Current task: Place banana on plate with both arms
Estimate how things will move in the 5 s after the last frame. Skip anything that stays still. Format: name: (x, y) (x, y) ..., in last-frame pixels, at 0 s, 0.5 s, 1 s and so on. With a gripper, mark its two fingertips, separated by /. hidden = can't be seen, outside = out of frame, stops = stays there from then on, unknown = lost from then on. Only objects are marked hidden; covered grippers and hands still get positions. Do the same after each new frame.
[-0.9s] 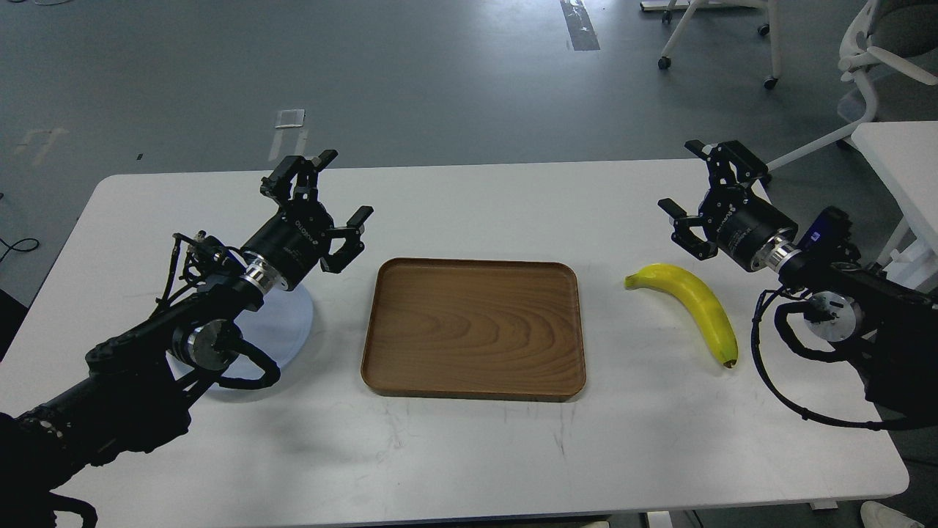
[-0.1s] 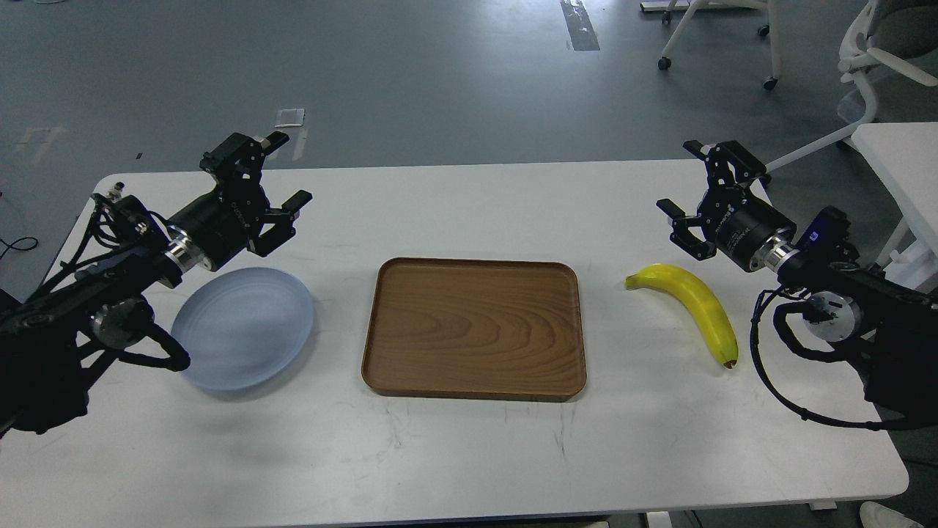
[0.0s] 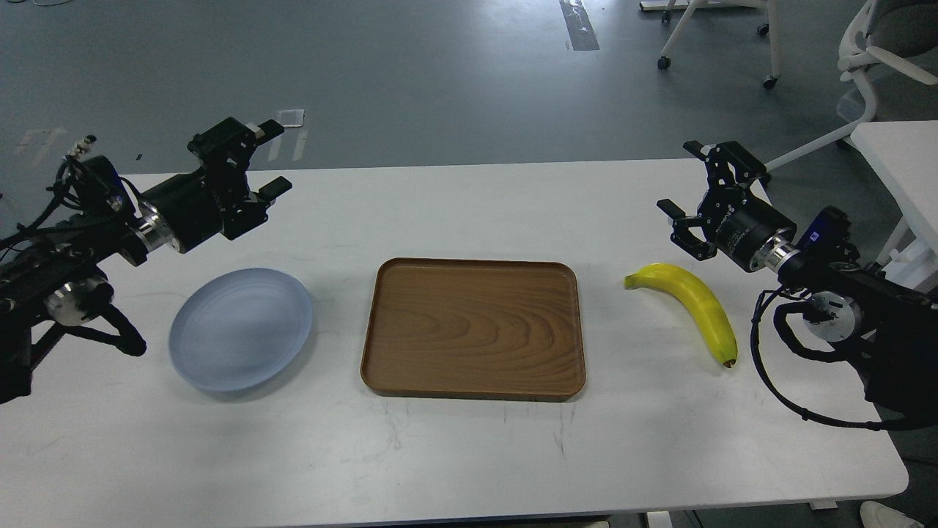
light blue plate: (242, 330) (242, 330) (242, 330) (242, 330) (242, 330) (248, 327) (311, 281) (421, 305) (472, 321) (480, 324) (486, 330)
robot's left gripper: (271, 115)/(280, 168) (230, 269)/(183, 259) (197, 325)/(148, 317) (197, 321)/(163, 320) (189, 326)/(176, 326) (190, 312)/(190, 312) (257, 251)/(257, 251) (397, 253)/(397, 253) (434, 277)/(434, 277) (441, 283)/(441, 283) (466, 282)/(425, 265)
robot's right gripper: (690, 145)/(663, 199) (689, 148)/(663, 202) (689, 148)/(663, 202) (690, 151)/(664, 205) (689, 151)/(663, 205) (689, 151)/(663, 205) (693, 149)/(667, 203) (698, 141)/(671, 196) (710, 138)/(682, 193) (710, 142)/(683, 197) (709, 145)/(682, 200)

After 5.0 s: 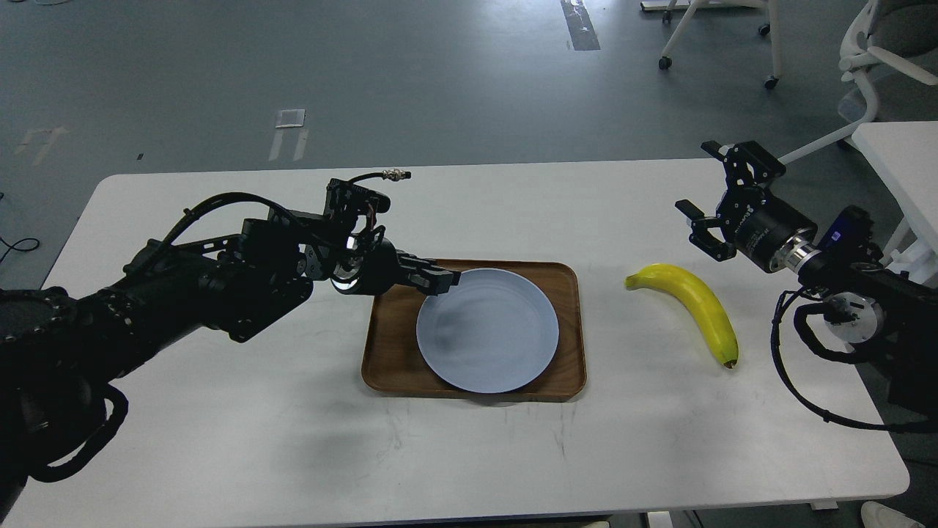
yellow banana: (693, 305) (693, 305) (693, 305) (693, 305) (695, 308) (684, 269) (545, 266) (491, 303) (485, 313) (485, 320) (485, 321)
robot's left gripper: (466, 281)/(426, 264) (417, 106)/(403, 152) (313, 52)/(347, 116) (312, 65)/(346, 128) (309, 69)/(344, 132) (309, 71)/(344, 133) (306, 67)/(342, 130) (303, 61)/(340, 124) (302, 61)/(340, 124) (296, 59)/(334, 122) (264, 64)/(307, 123)
robot's right gripper: (709, 145)/(682, 200) (708, 150)/(712, 200) (682, 250)/(728, 251) (695, 302)/(742, 286) (696, 313)/(700, 311) (692, 277)/(694, 276) (545, 270)/(548, 268) (487, 313)/(497, 308) (480, 321)/(513, 302) (497, 215)/(538, 221) (648, 78)/(634, 138)

